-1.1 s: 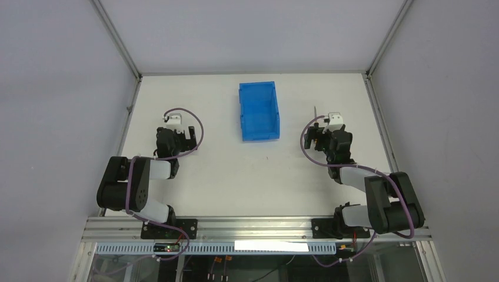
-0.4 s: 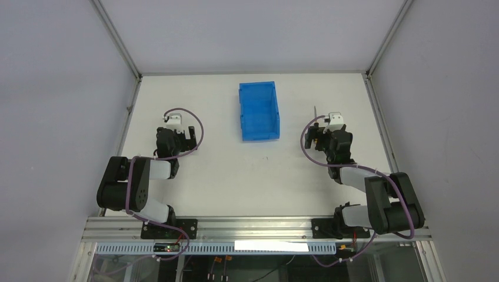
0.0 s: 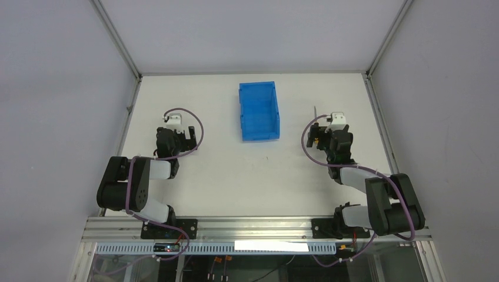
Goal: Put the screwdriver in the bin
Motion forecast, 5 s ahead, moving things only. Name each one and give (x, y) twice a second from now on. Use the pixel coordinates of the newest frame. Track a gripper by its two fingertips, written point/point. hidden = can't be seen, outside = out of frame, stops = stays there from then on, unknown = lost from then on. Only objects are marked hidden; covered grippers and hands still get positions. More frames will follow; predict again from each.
black and yellow screwdriver: (316, 127) (316, 127) (316, 127) (316, 127) (316, 127) (316, 127) (316, 127) (318, 121) (323, 107) (330, 89) (329, 81)
right gripper: (309, 146)/(320, 149) (314, 132)/(327, 135) (324, 111)/(339, 116) (333, 94)/(351, 101) (325, 95)/(341, 100) (312, 104)/(326, 106) (309, 125)/(321, 125) (311, 127)/(322, 127) (319, 115)/(327, 115) (327, 99)/(334, 100) (327, 92)/(333, 93)

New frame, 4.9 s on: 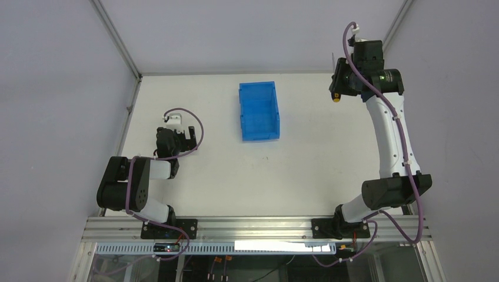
black and yellow screwdriver: (334, 80) (303, 86) (270, 91) (263, 104) (261, 114) (258, 117) stops
right gripper: (332, 91)/(338, 93) (302, 96)/(308, 96) (270, 101)/(277, 100) (262, 112)/(268, 111) (260, 123)/(265, 122) (257, 126)/(264, 125) (252, 126)/(261, 125) (246, 115)/(257, 113) (243, 97)/(257, 95) (258, 86)/(273, 85) (281, 76)/(296, 76)

